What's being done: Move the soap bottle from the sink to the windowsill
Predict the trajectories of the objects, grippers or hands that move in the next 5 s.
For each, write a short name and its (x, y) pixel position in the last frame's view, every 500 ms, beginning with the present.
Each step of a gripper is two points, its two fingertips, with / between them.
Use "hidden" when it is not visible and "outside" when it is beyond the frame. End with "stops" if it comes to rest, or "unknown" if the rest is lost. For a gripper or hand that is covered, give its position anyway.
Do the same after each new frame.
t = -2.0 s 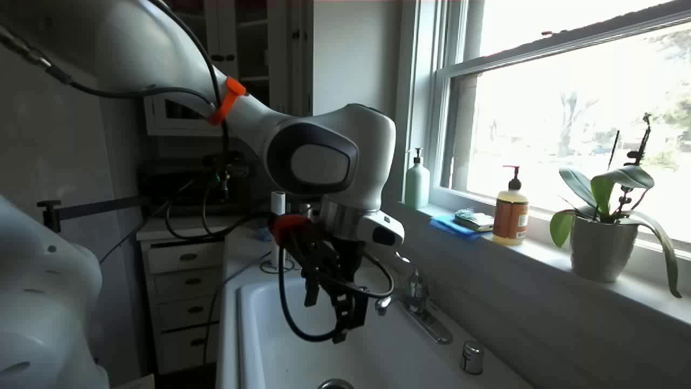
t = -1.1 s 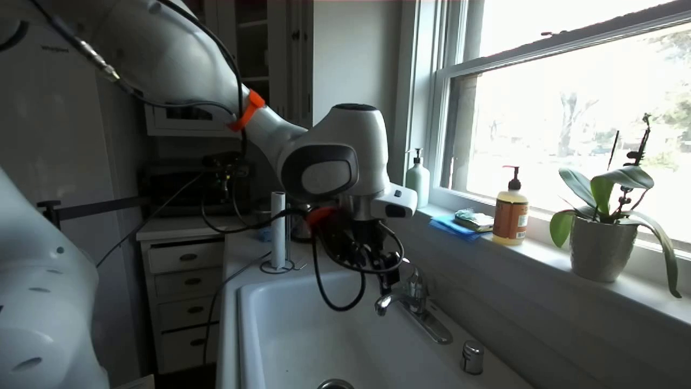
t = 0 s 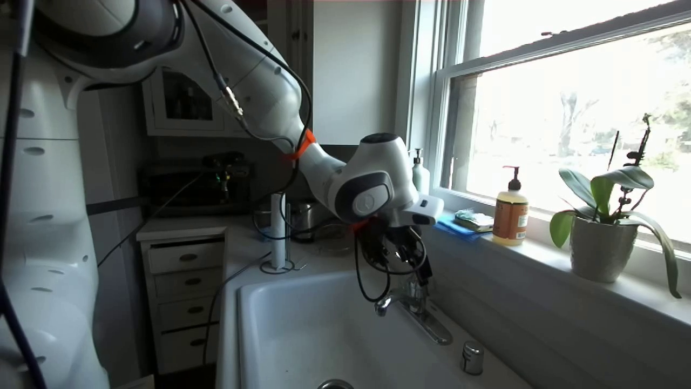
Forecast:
clear green soap bottle: (418, 292) (418, 292) (418, 292) (418, 292) (418, 292) (418, 292) (418, 291) (417, 289) (413, 276) (408, 255) (402, 232)
gripper: (423, 283)/(406, 260) (446, 293)/(431, 271) (443, 295)/(429, 275) (445, 290)/(433, 270) (447, 295)/(435, 274) (445, 297)/(436, 279) (445, 295)/(440, 285) (441, 287)/(438, 280) (431, 268)/(429, 261) (428, 248)/(425, 242) (422, 222)/(417, 216)

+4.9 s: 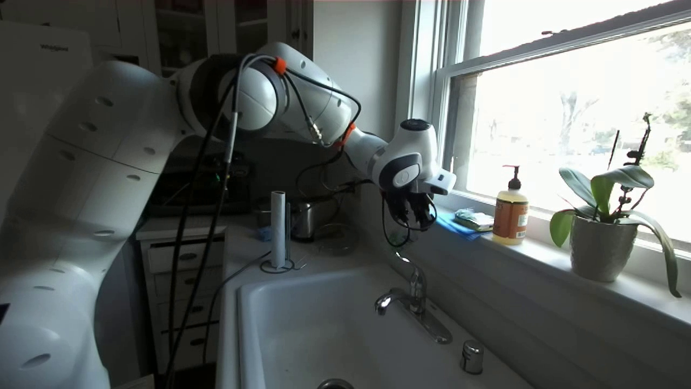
clear green soap bottle: (404, 240) (399, 210) (396, 196) (400, 193) (409, 191) (422, 190) (430, 189) stops
gripper: (424, 230)/(420, 224) (416, 199)/(411, 194) (415, 185)/(410, 180) (416, 181)/(410, 176) (424, 169)/(417, 166) (437, 167)/(430, 164) (439, 171)/(431, 169) (443, 166)/(434, 165) (452, 163)/(428, 162) (459, 156)/(432, 155) (459, 143)/(432, 141)

